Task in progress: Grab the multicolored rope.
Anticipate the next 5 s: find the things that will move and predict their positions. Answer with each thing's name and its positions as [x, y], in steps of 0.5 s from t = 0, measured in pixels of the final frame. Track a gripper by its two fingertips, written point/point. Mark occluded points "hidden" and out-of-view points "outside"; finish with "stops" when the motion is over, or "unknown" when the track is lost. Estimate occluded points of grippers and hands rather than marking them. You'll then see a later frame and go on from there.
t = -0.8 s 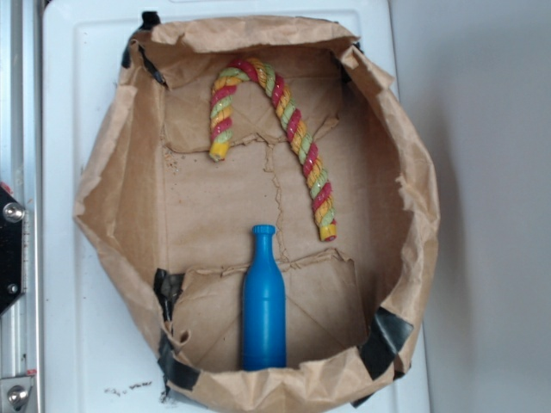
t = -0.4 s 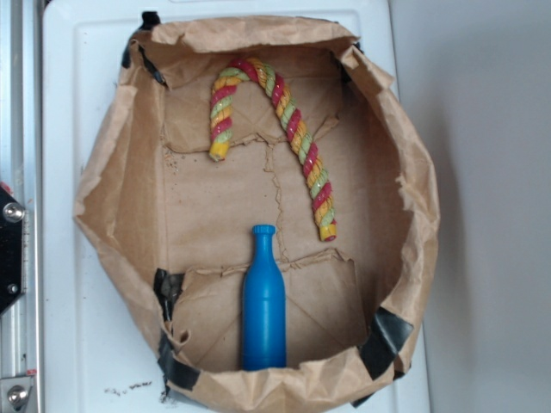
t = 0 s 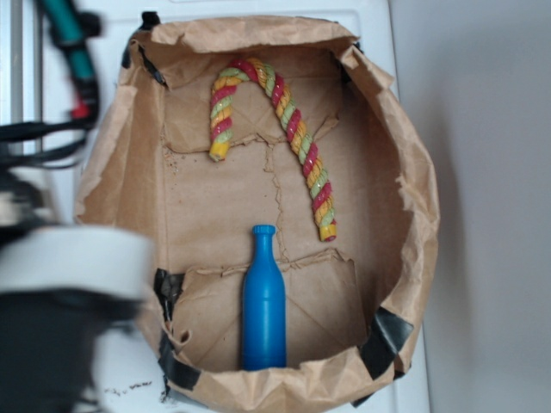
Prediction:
black robot gripper: outside outside [246, 150]/[331, 143] [246, 139]/[330, 128] [263, 150]/[334, 123] [280, 160]/[339, 119] [302, 159]/[356, 118] [281, 162]/[336, 124] [277, 170]/[332, 130] [270, 186]/[324, 144] [272, 178]/[325, 142]

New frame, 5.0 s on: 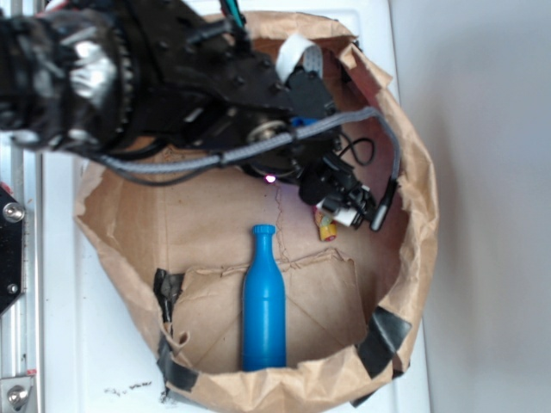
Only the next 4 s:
multicolored rope: [284, 134] [284, 134] [284, 134] [284, 134] [288, 135] [294, 135] [297, 135] [273, 152] [237, 181]
black robot gripper: [272, 178]/[325, 142] [283, 179]/[335, 146] [292, 183]/[342, 152] [296, 188]/[343, 160] [306, 189]/[338, 169] [313, 186]/[334, 173] [314, 184]/[332, 172] [278, 183]/[301, 166] [222, 182]/[251, 160]

